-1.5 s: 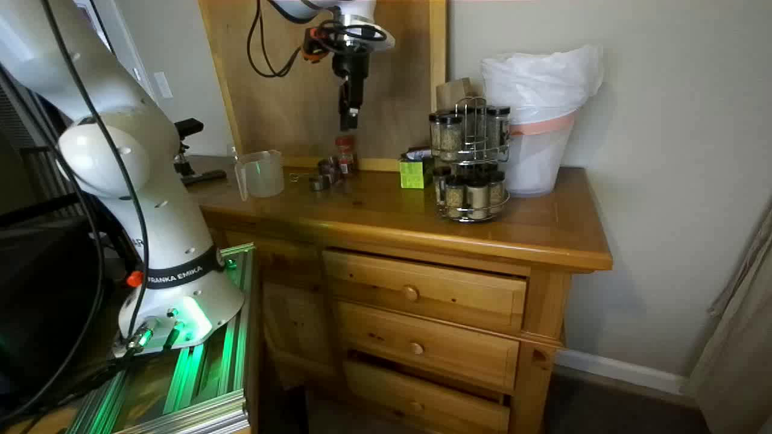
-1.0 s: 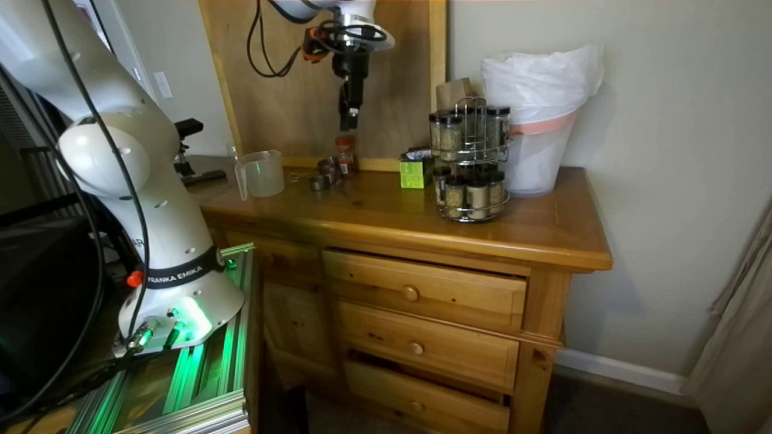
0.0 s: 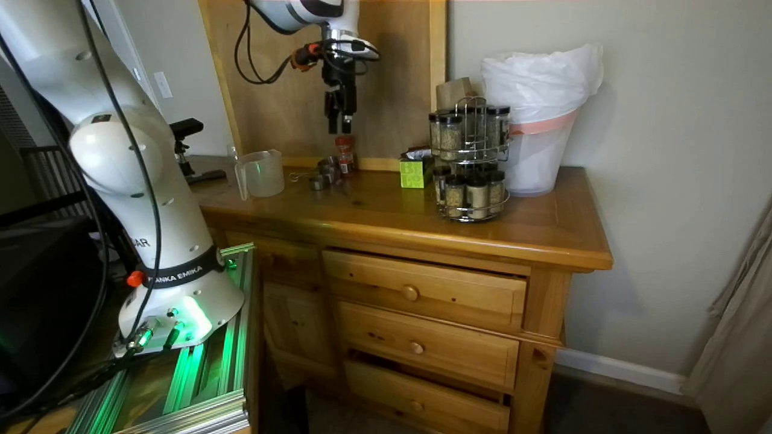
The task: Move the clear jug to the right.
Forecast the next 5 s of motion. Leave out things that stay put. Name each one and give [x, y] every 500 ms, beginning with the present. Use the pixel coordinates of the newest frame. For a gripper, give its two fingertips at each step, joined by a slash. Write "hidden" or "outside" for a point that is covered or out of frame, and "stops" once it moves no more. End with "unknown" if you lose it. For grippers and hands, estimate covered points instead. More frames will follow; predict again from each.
gripper: [347, 133]/[336, 134] [316, 137]/[297, 136] [316, 138]/[296, 137] [298, 143]/[274, 140] [281, 141]/[252, 133] [247, 144]/[215, 136] [249, 145]/[217, 137] [239, 146]/[208, 139] [244, 150]/[215, 149] [250, 159]/[221, 158] [247, 163]/[219, 164]

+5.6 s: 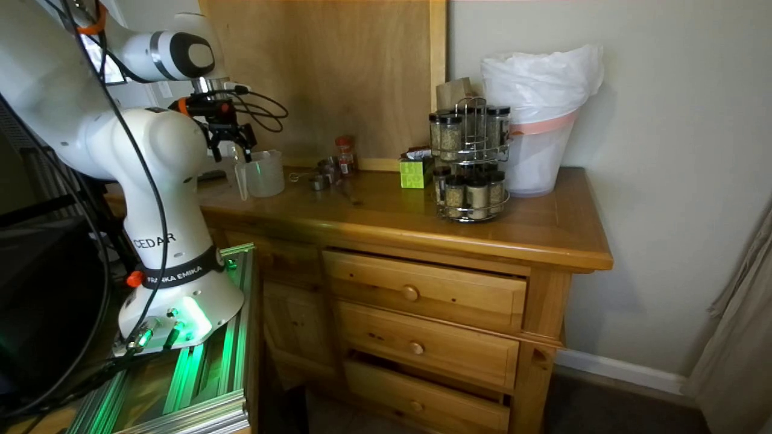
clear plastic jug: [261, 174] [261, 174] [261, 174] [264, 174] [264, 173] [258, 168] [281, 145] [272, 142] [272, 141] [287, 134] [315, 118]
gripper: [249, 162]/[221, 161] [253, 165]/[227, 165] [259, 169]/[235, 169] [261, 171]/[244, 172] [255, 172]/[250, 172] [255, 156]/[255, 156] [270, 135]/[270, 135] [272, 127]/[272, 127] [272, 127]/[272, 127] [285, 119]/[285, 119] [313, 103]/[313, 103]

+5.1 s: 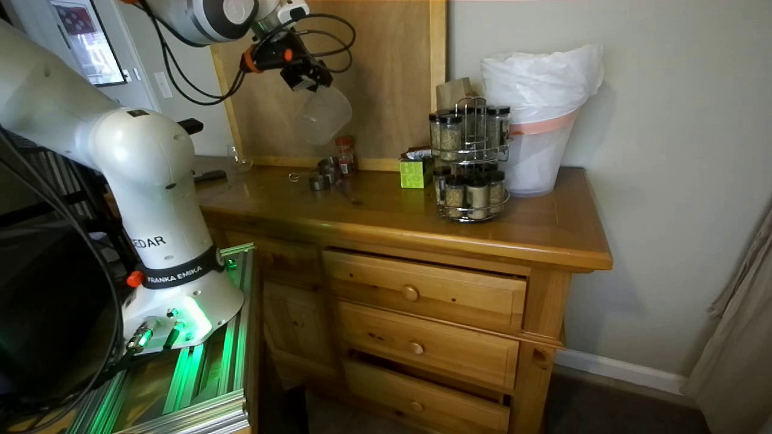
clear plastic jug: [322, 113] [334, 110] [342, 108] [349, 113] [357, 119] [363, 123] [367, 126] [366, 130] [368, 160] [366, 162] [363, 164]
gripper: [320, 96]/[320, 96] [337, 88]/[337, 88] [340, 88]/[340, 88] [347, 93]/[347, 93] [353, 101]/[353, 101] [363, 105]/[363, 105] [364, 106]/[364, 106] [364, 113]/[364, 113] [370, 142]/[370, 142] [366, 151]/[366, 151] [355, 169]/[355, 169]

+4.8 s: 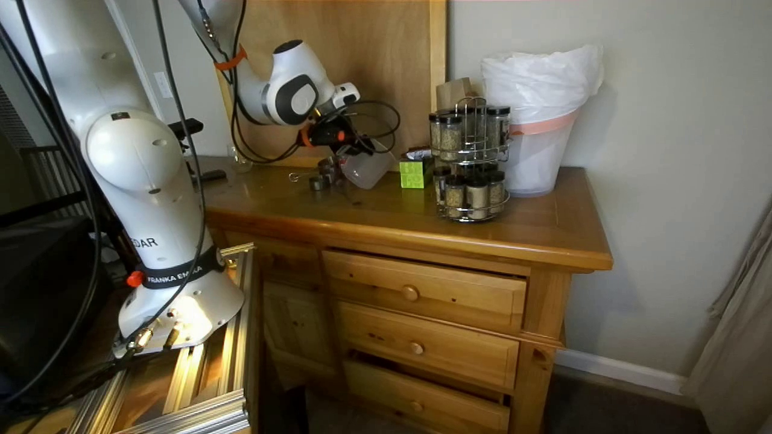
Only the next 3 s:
clear plastic jug: [365, 163] [359, 167] [352, 171] [352, 172] [352, 172] [358, 170] [370, 168]
gripper: [360, 161]/[360, 161] [345, 181]/[345, 181] [339, 192]/[334, 191] [347, 188]/[328, 186] [353, 174]/[327, 174] [361, 167]/[336, 165] [373, 164]/[350, 162]

